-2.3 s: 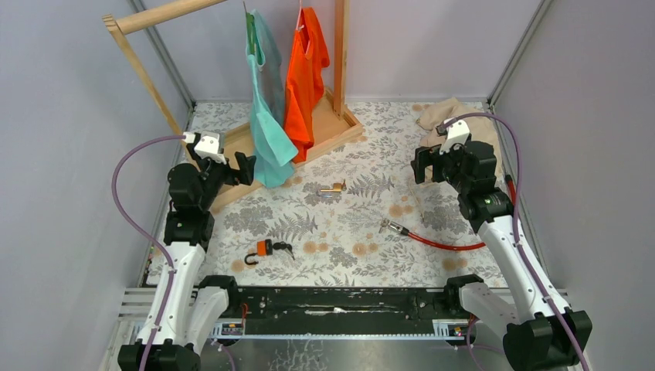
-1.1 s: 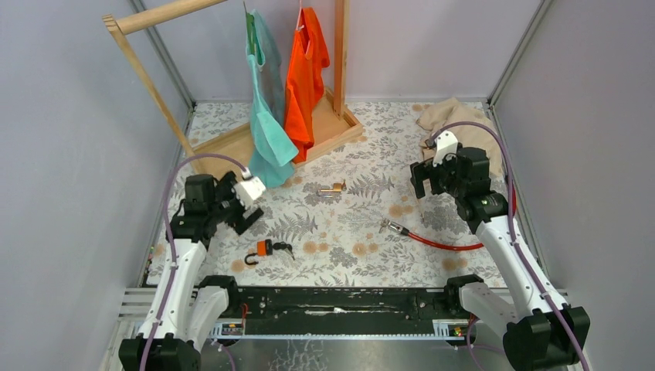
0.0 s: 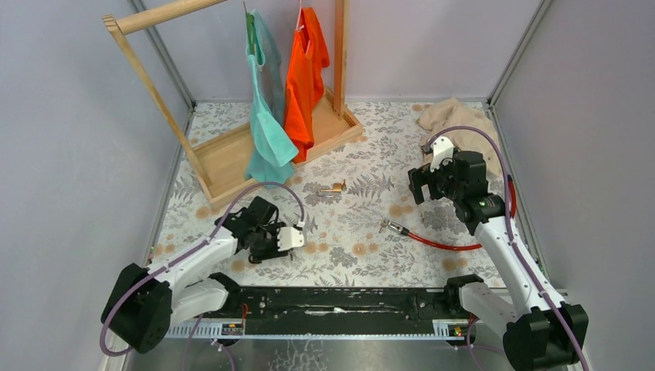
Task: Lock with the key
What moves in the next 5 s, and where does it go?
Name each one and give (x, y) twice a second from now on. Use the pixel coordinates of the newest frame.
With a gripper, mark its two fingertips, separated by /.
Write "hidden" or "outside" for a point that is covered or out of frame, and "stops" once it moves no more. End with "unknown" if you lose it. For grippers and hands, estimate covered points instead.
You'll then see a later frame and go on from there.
orange padlock: (260, 250) hidden (351, 256) (351, 255) (351, 255) (351, 255) (349, 240) (346, 224) (348, 212) (353, 207) (356, 204)
black-headed keys: (283, 248) hidden (368, 262) (368, 260) (368, 260) (368, 260) hidden hidden hidden hidden hidden
robot's left gripper: (271, 243)/(271, 257) (339, 246)/(337, 260) (344, 235)/(343, 264) (303, 204)/(312, 230) (295, 197)/(307, 222) (292, 194)/(305, 218) (294, 194)/(306, 218) (309, 195)/(315, 223) (336, 203)/(335, 227) (339, 210)/(340, 224) (343, 210)/(343, 223)
robot's right gripper: (410, 186)/(436, 172) (411, 187)/(437, 174) (404, 196)/(428, 183) (371, 231)/(385, 212) (358, 260)/(366, 235) (356, 263)/(361, 238) (357, 256)/(360, 241) (355, 244)/(356, 228) (356, 219)/(360, 203) (362, 212)/(366, 195) (363, 212)/(367, 196)

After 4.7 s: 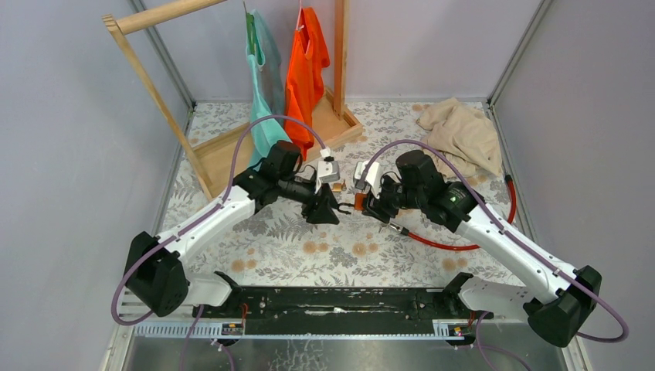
orange padlock: (355, 204) (356, 205) (356, 208) (355, 208) (357, 204) (361, 199) (362, 196) (362, 197) (362, 196) stops
robot's left gripper: (340, 209)/(341, 222) (344, 212)/(344, 223) (346, 214)/(346, 219) (346, 216)/(346, 216) (349, 209)/(349, 209) (353, 202)/(353, 202) (354, 201)/(354, 201) (354, 202)/(354, 202) (355, 201)/(355, 201) (359, 199)/(359, 199) (361, 197)/(361, 197)

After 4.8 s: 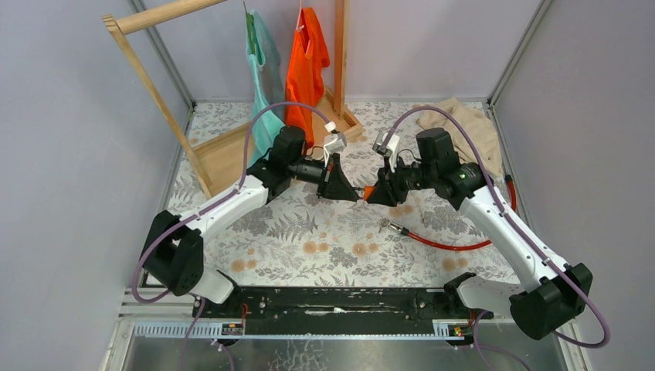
robot's left gripper: (361, 197)/(361, 197) (364, 194)/(364, 200) (357, 186)/(356, 205) (352, 198)/(352, 202) (352, 201)/(352, 201) (356, 200)/(356, 200) (361, 201)/(361, 201) (364, 203)/(364, 203) (366, 204)/(366, 204) (361, 195)/(361, 203) (352, 184)/(351, 200)

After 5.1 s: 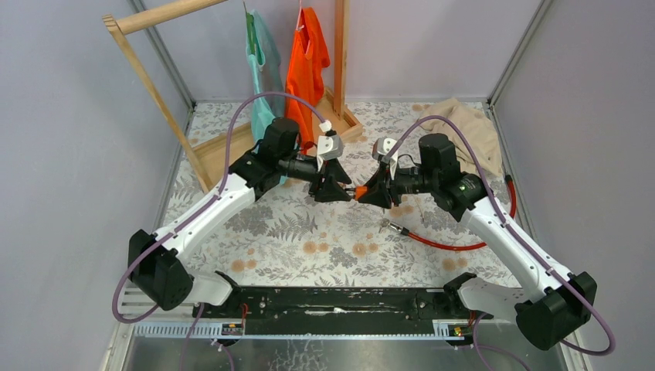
orange padlock: (358, 192) (359, 192) (359, 193) (357, 192) (353, 189) (352, 191) (349, 192) (343, 200) (323, 198) (289, 191) (279, 194)
black-headed keys: (381, 200) hidden hidden (376, 194) (372, 193) (373, 193) (374, 195) (383, 196) (375, 201) (336, 228) (319, 244)
robot's left gripper: (353, 184)/(353, 199) (358, 192)/(357, 198) (355, 192)/(355, 196) (351, 193)/(351, 193) (345, 191)/(345, 191) (345, 192)/(345, 192) (344, 192)/(344, 192) (336, 201)/(336, 201) (316, 200)/(316, 200) (278, 195)/(278, 195) (271, 196)/(271, 196)
robot's right gripper: (358, 199)/(360, 190) (358, 199)/(359, 190) (358, 199)/(360, 190) (358, 202)/(364, 178) (366, 206)/(370, 187) (366, 194)/(368, 183) (366, 192)/(366, 192) (381, 193)/(381, 193) (371, 194)/(372, 193) (329, 224)/(329, 223) (313, 244)/(315, 240)

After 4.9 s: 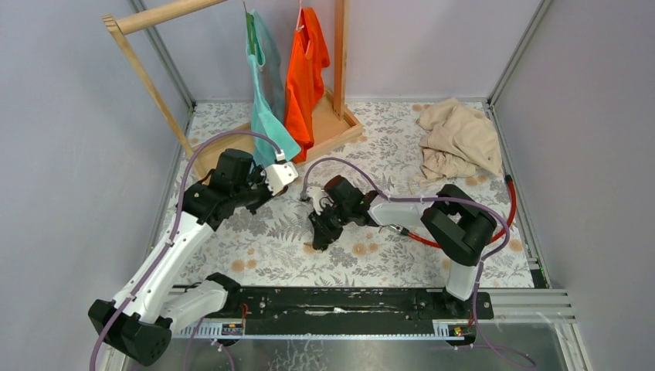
orange padlock: (277, 192) (288, 206) (303, 215) (310, 216) stops
robot's left gripper: (271, 195)/(271, 195) (283, 211)/(283, 211) (299, 217)/(299, 217) (303, 216)/(305, 219) (294, 213)/(302, 222) (282, 208)/(293, 232) (286, 202)/(296, 229) (287, 199)/(297, 226) stops
robot's right gripper: (315, 244)/(316, 241) (316, 235)/(323, 219) (350, 211)/(362, 192) (361, 210)/(374, 190) (361, 213)/(374, 193) (354, 211)/(368, 189) (339, 204)/(349, 182) (339, 201)/(344, 180) (339, 197)/(341, 177) (338, 194)/(340, 177) (337, 191)/(337, 183)

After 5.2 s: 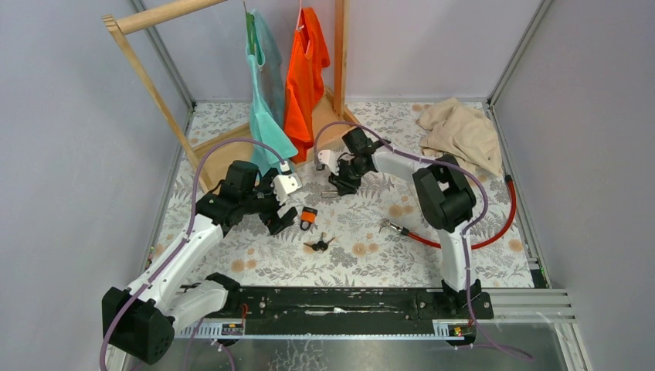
brass long-shackle padlock: (335, 192) (350, 189) (355, 187) (358, 203) (359, 205) (360, 205) (360, 206) (358, 204) (359, 196) stops
robot's left gripper: (283, 196)/(295, 222) (290, 199)/(299, 223) (322, 190)/(326, 212) (342, 191)/(341, 215) (352, 202)/(351, 216) (352, 207)/(352, 214) (355, 210)/(354, 213) (353, 209)/(353, 209) (352, 196)/(352, 196) stops
robot's right gripper: (340, 194)/(341, 186) (358, 193)/(360, 184) (361, 186)/(363, 177) (369, 205)/(371, 195) (368, 208)/(370, 198) (367, 210)/(369, 200) (367, 211)/(369, 201) (365, 216)/(369, 191) (362, 204)/(365, 174) (364, 204)/(366, 186) (367, 199)/(368, 189)

